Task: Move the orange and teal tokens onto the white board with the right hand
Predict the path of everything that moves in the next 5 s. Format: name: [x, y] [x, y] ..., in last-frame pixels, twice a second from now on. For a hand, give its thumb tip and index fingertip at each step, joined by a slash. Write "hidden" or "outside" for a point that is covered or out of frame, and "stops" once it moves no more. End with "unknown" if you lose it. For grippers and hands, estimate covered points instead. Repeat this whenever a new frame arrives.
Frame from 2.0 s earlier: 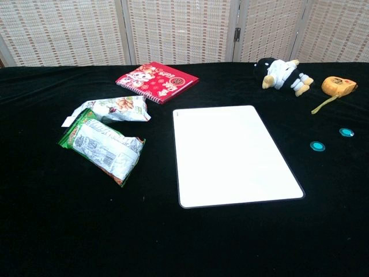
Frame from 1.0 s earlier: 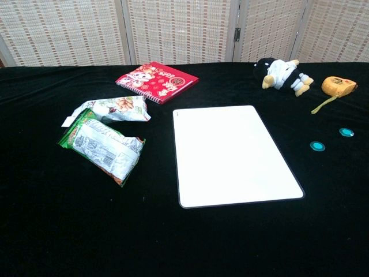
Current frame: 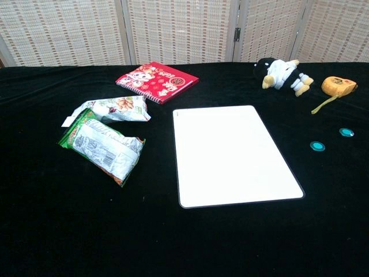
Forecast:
orange token: hidden hidden [353, 131] [271, 144] [239, 170] stops
orange token: hidden hidden hidden hidden hidden hidden hidden hidden hidden [356, 159] [299, 155]
right hand: outside outside [356, 138]/[347, 126] [276, 152]/[264, 139] [248, 168]/[217, 134] [330, 159]/[303, 131] [366, 185]/[340, 158] outside outside [362, 167]/[349, 153] [305, 163]/[292, 149]

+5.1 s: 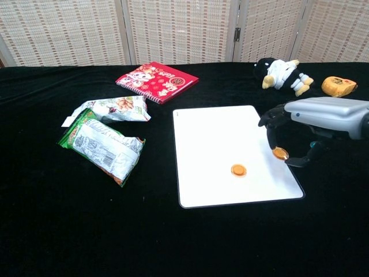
orange token: [280, 154] [262, 160] [259, 165] [257, 169] stops
teal token: [318, 147] [318, 147] [318, 147] hidden [318, 147] [318, 147] [318, 147] [317, 146] [313, 142] [286, 135] [235, 130]
right hand: [287, 162]/[273, 148] [268, 167]/[255, 154] [265, 171]/[250, 157] [275, 158]/[255, 139] [306, 139]/[285, 116] [333, 146]/[317, 130] [325, 152]/[312, 140] [323, 153]/[312, 142] [317, 149]/[307, 138] [290, 142]/[281, 131] [239, 137]/[229, 126]

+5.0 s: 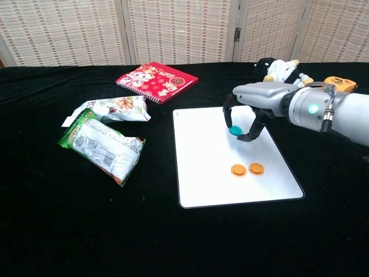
teal token: [235, 130] [225, 126] [218, 135] stops
teal token: hidden hidden [347, 133] [347, 133] [347, 133] [347, 133] [347, 133] [333, 128] [282, 123] [246, 124] [236, 129]
right hand: [239, 137]/[229, 126] [228, 133]/[220, 122] [242, 123]/[224, 99] [319, 119]/[309, 107] [352, 135]/[342, 123] [353, 137]/[342, 126] [355, 137]/[341, 128] [338, 133]/[327, 124] [285, 128]/[275, 119] [249, 130]/[240, 120] [239, 133]/[231, 123]

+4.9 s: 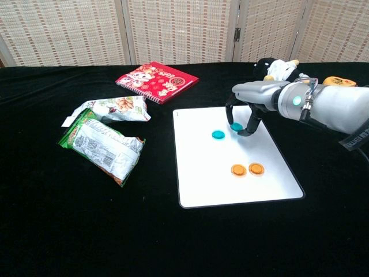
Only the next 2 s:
teal token: [236, 127] [234, 135] stops
right hand: [239, 133]/[231, 123] [240, 133]/[230, 123] [245, 116]/[229, 96] outside outside

